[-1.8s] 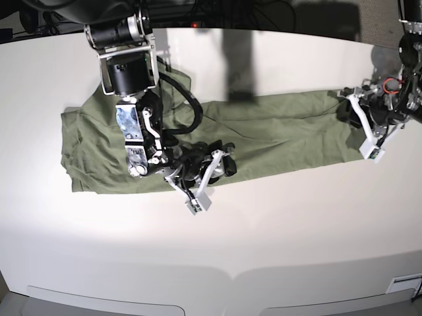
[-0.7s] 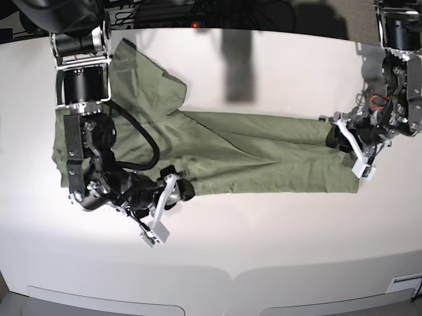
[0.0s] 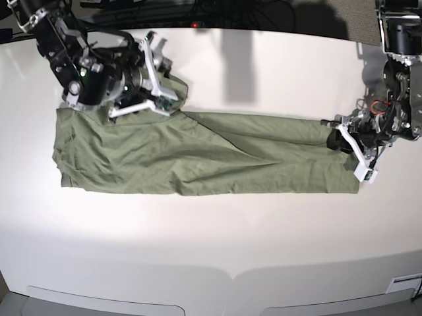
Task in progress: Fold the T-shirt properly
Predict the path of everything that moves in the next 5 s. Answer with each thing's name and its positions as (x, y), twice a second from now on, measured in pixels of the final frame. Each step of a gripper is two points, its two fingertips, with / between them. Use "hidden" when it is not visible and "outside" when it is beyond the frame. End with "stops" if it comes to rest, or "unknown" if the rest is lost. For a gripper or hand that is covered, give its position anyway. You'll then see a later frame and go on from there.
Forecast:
olive green T-shirt: (189, 145) (189, 145) (189, 146) (189, 146) (189, 146) (192, 149) (197, 152) (201, 153) stops
robot's left gripper: (340, 140)/(330, 137) (339, 141)/(328, 138) (339, 141)/(328, 138) (339, 141)/(328, 138) (339, 141)/(328, 138) (339, 141)/(328, 138) (339, 141)/(328, 138) (339, 141)/(328, 138) (339, 141)/(328, 138) (339, 141)/(328, 138) (341, 156)/(330, 153)
robot's right gripper: (163, 72)/(156, 92) (145, 44)/(139, 63) (140, 48)/(133, 67) (129, 57)/(123, 76) (126, 62)/(125, 63) (136, 71)/(136, 72) (120, 138)/(119, 139) (101, 172)/(100, 173) (93, 172)/(92, 173) (92, 180)/(81, 189) (115, 209)/(102, 215)

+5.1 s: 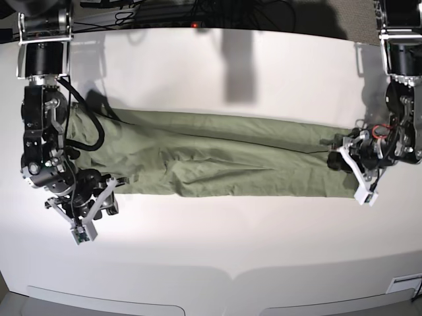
robot's left gripper: (340, 164)/(330, 161) (352, 160)/(329, 152) (373, 189)/(351, 183) (379, 191)/(356, 186) (359, 164)/(343, 167) (364, 168)/(345, 167) (338, 158)/(322, 160) (338, 156)/(323, 160) (351, 151)/(337, 154) (339, 147)/(337, 148) (333, 172)/(331, 172)
robot's right gripper: (116, 214)/(103, 219) (120, 212)/(107, 217) (120, 212)/(107, 217) (127, 210)/(114, 215) (148, 227)/(135, 238) (100, 220)/(84, 229) (67, 219)/(52, 226) stops

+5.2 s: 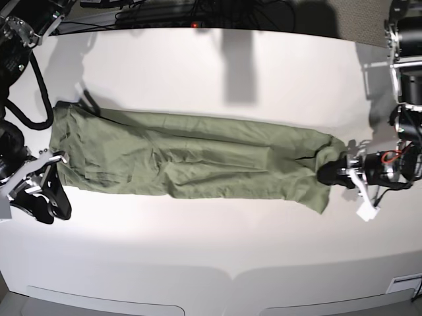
olive green T-shirt: (194, 157) (181, 156) (168, 156) (160, 156) (158, 155) (158, 155) (158, 155) (158, 155) (163, 155) (184, 158) (204, 161)
robot's left gripper: (321, 175)/(319, 175) (234, 195)/(232, 195) (209, 170)/(207, 170) (201, 178)/(192, 178) (209, 182)/(197, 179) (203, 217)/(189, 211) (190, 208)/(177, 198) (205, 170)/(192, 161) (217, 153)/(204, 144) (215, 154)/(202, 145) (218, 168)/(205, 159)
robot's right gripper: (67, 219)/(52, 225) (75, 216)/(60, 222) (74, 216)/(59, 221) (74, 216)/(59, 221) (56, 207)/(41, 210) (30, 182)/(8, 181) (46, 152)/(30, 145) (81, 153)/(66, 146) (78, 151)/(77, 150) (121, 173)/(120, 173) (176, 189)/(175, 189)

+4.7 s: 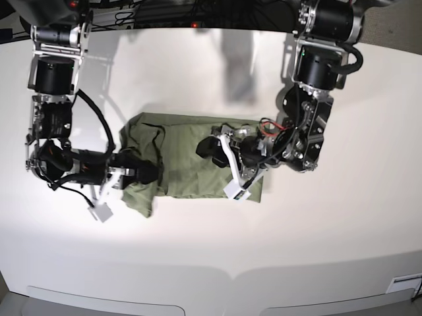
olive green T-shirt: (193, 159) (211, 163) (225, 164) (234, 162) (236, 162) (239, 159) (240, 157) (240, 157) (240, 157) (242, 152) (250, 144)
robot's left gripper: (215, 154)/(202, 145) (221, 193)/(208, 183) (266, 207)/(252, 199) (260, 212)/(246, 204) (314, 249)/(300, 240) (317, 247)/(302, 238) (315, 246)/(300, 239) (305, 237)/(294, 235) (271, 170)/(258, 160) (277, 140)/(262, 131) (304, 156)/(290, 147)
robot's right gripper: (149, 181)/(148, 181) (195, 192)/(194, 193) (239, 198)/(238, 199) (264, 192)/(263, 193) (263, 192)/(262, 192) (291, 182)/(279, 191) (296, 190)/(283, 201) (240, 241)/(225, 250) (232, 225)/(217, 231) (224, 185)/(211, 192) (235, 132)/(224, 143)

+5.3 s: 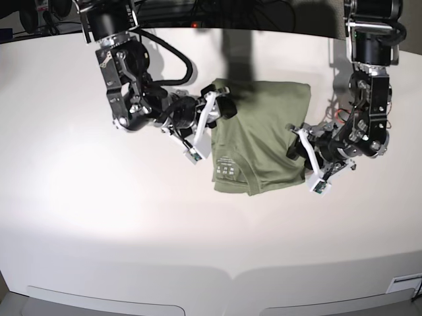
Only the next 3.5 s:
robot's left gripper: (305, 161)/(291, 152) (306, 166)/(291, 157) (328, 189)/(311, 181) (373, 91)/(357, 80) (401, 13)/(385, 3) outside outside outside
robot's right gripper: (243, 111)/(232, 122) (251, 113)/(239, 125) (233, 173)/(218, 187) (123, 111)/(107, 123) outside/(112, 11) outside outside (145, 1)/(133, 7)

